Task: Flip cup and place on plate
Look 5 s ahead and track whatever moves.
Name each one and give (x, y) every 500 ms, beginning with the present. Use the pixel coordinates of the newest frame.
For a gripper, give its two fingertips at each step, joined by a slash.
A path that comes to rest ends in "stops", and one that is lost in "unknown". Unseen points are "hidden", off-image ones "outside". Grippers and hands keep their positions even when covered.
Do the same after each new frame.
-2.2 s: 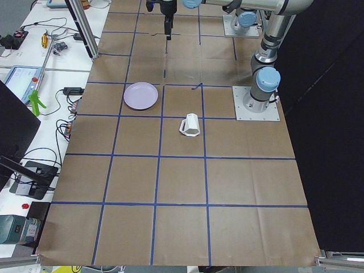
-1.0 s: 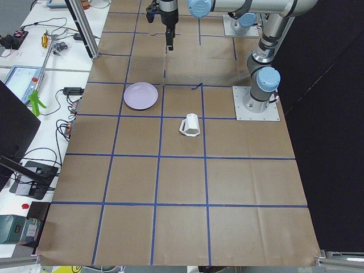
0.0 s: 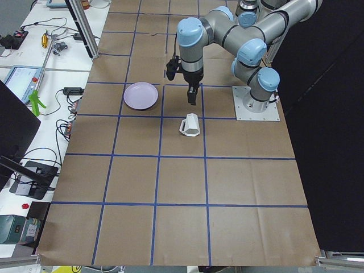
white faceted cup: (191, 125) (191, 125) (191, 125) (191, 125) (191, 125) (191, 125) (191, 125) (191, 125) (190, 125) (189, 121) (187, 116)
black robot gripper: (193, 105)/(193, 101) (192, 114)/(192, 109) (191, 123)/(191, 117) (191, 128)/(191, 124) (191, 124)/(191, 125) (192, 121)/(191, 127) (192, 122)/(191, 129) (192, 123)/(191, 129) (192, 124)/(192, 127) (191, 120)/(191, 122) (189, 114)/(189, 117)

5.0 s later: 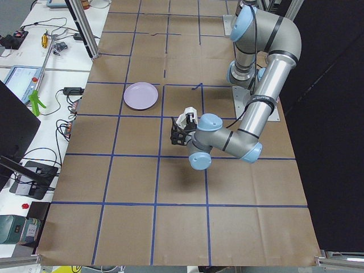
white faceted cup: (188, 118) (175, 94) (158, 78) (140, 67) (139, 75) (139, 85) (140, 90) stops
black robot gripper: (190, 115)/(190, 118) (175, 93)/(175, 93) (159, 75)/(159, 73) (142, 59)/(142, 57) (141, 68)/(140, 65) (141, 78)/(140, 76) (140, 83)/(139, 79) (138, 81)/(137, 76) (147, 65)/(147, 60) (159, 45)/(158, 40) (164, 40)/(163, 35)

